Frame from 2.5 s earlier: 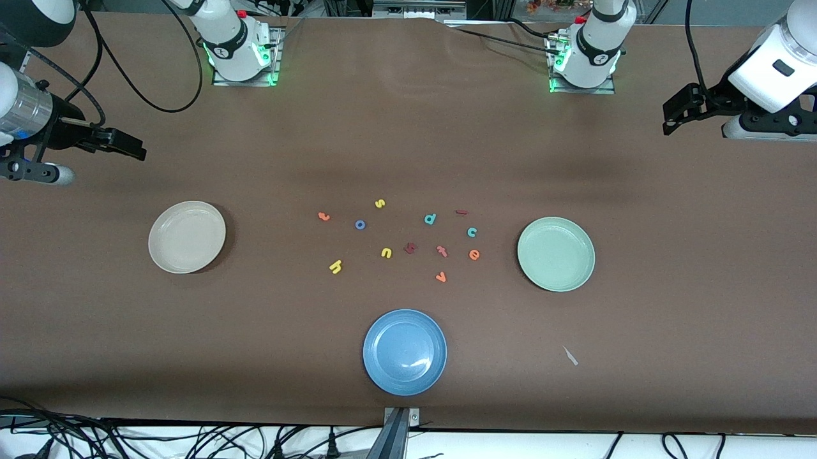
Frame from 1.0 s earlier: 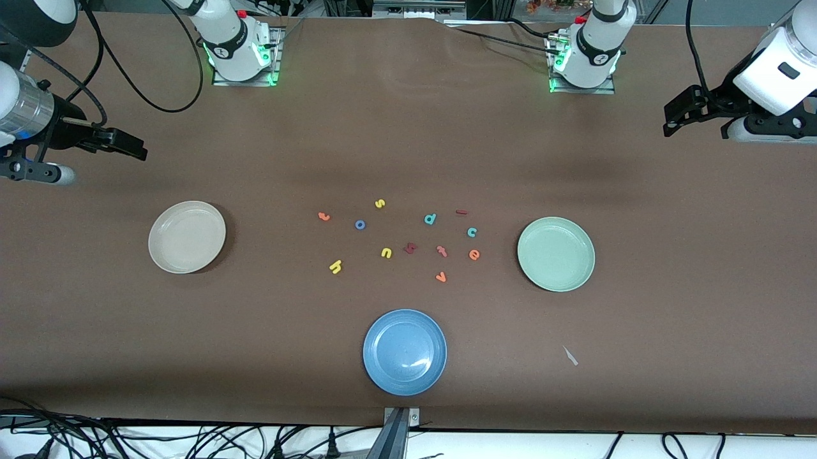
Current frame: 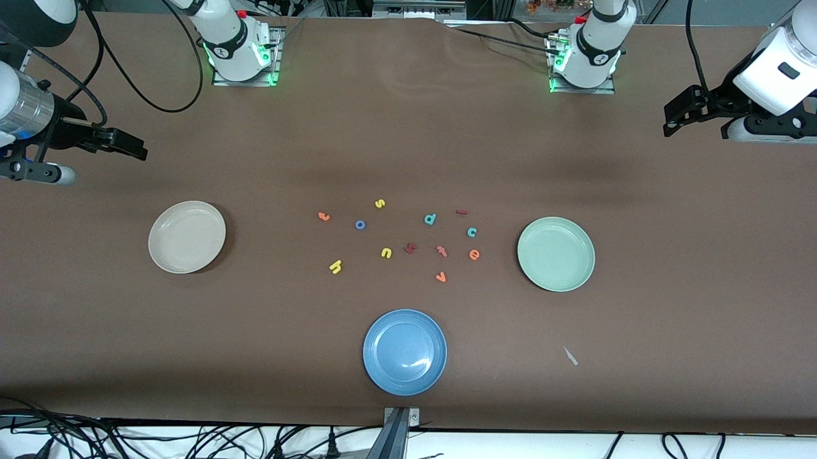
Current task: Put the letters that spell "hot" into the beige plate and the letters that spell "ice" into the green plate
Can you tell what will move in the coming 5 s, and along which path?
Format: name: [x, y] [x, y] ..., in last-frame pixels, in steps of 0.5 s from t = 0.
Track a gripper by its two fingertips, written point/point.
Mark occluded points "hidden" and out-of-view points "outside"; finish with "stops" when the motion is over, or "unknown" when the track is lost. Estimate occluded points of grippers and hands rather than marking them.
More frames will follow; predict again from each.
robot's left gripper: [666, 131]/[719, 134] [666, 131]/[719, 134] [665, 131]/[718, 133] [653, 131]/[704, 134] [593, 146]/[640, 155] [519, 206]/[558, 219] [476, 239]/[510, 252] [457, 246]/[482, 258] [463, 249]/[483, 259] [464, 249]/[483, 257] [470, 252]/[479, 256]
robot's right gripper: [99, 149]/[144, 156] [99, 149]/[144, 156] [99, 149]/[144, 156] [104, 150]/[148, 157] [114, 151]/[159, 157] [174, 170]/[216, 178] [231, 191]/[266, 206] [276, 206]/[307, 220] [287, 212]/[320, 214] [297, 210]/[328, 204] [301, 211]/[331, 201]

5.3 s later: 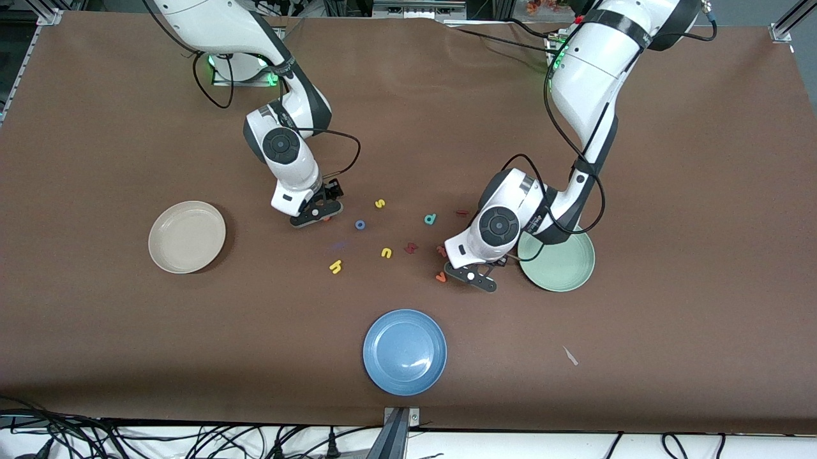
orange letter t: [323, 217] hidden hidden hidden [324, 236] [324, 236] [324, 236] [324, 236] hidden hidden hidden
robot's left gripper: [471, 253]/[479, 256] [508, 259]/[516, 264] [541, 257]/[548, 263] [535, 248]/[544, 255] [521, 239]/[548, 260] [476, 219]/[508, 233] [458, 222]/[478, 229] [461, 226]/[479, 232] [463, 226]/[478, 231] [468, 229]/[475, 232] [503, 231]/[510, 234]
robot's right gripper: [305, 212]/[333, 202] [312, 219]/[335, 209] [316, 219]/[332, 212] [318, 219]/[329, 214] [321, 218]/[323, 217] [321, 220]/[327, 218] [311, 231]/[333, 223] [313, 241]/[334, 232] [315, 242]/[334, 235] [317, 242]/[330, 237] [320, 241]/[326, 238]

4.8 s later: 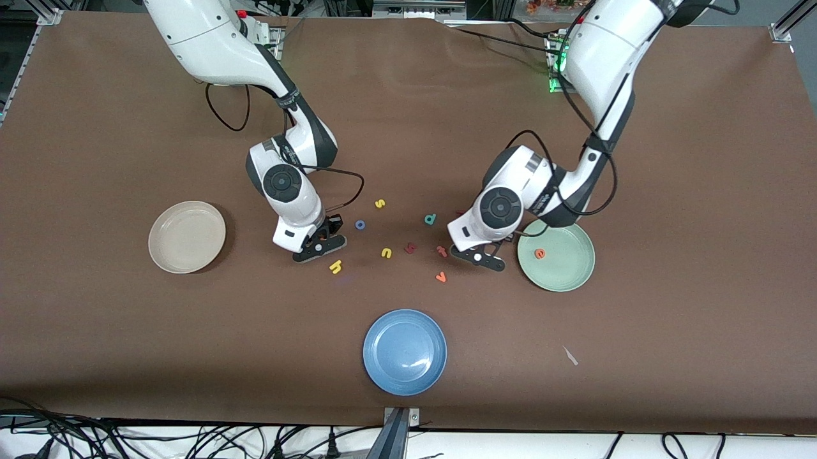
robot's left gripper: [479, 229]/[486, 232] [532, 238]/[539, 242] [557, 240]/[563, 244] [551, 236]/[565, 244] [517, 220]/[548, 237] [474, 202]/[504, 218] [462, 194]/[488, 216] [466, 191]/[481, 220] [464, 198]/[468, 226] [462, 203]/[463, 225] [461, 204]/[462, 222]
robot's right gripper: [320, 241]/[326, 238] [319, 240]/[325, 238] [268, 246]/[274, 244] [208, 239]/[215, 239] [178, 234]/[191, 235] [176, 234]/[210, 237] [238, 242]/[267, 257] [280, 247]/[302, 272] [318, 246]/[332, 274] [331, 249]/[344, 277] [332, 253]/[342, 275]

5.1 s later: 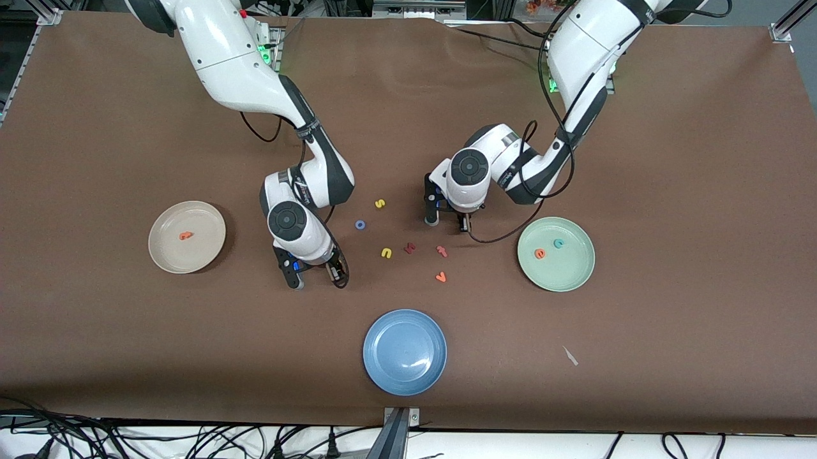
robot's left gripper: [461, 205]/[462, 221] [461, 211]/[461, 214] [476, 219]/[477, 222] [518, 237]/[518, 241] [563, 259]/[563, 263] [561, 266]/[562, 271] [560, 258]/[564, 285] [558, 237]/[567, 272] [561, 220]/[582, 252] [583, 201]/[617, 225] [636, 183]/[680, 199]
robot's right gripper: [332, 253]/[342, 275] [336, 262]/[340, 272] [333, 266]/[337, 274] [278, 259]/[285, 265] [213, 233]/[222, 235] [182, 219]/[194, 219] [219, 222]/[250, 226] [290, 224]/[319, 235] [324, 219]/[353, 230] [338, 216]/[368, 225] [342, 219]/[369, 227]

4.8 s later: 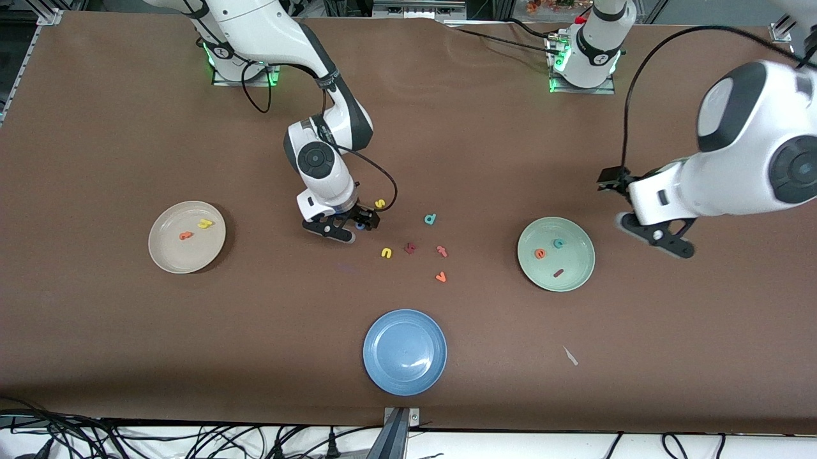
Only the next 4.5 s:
robot's left gripper: [603, 186]/[643, 207] [657, 190]/[703, 202] [674, 173]/[723, 175] [673, 174]/[722, 176] [672, 172]/[720, 173] [669, 165]/[717, 166] stops
robot's right gripper: [340, 218]/[369, 227] [345, 221]/[369, 229] [351, 221]/[372, 228] [353, 222]/[370, 228] stops

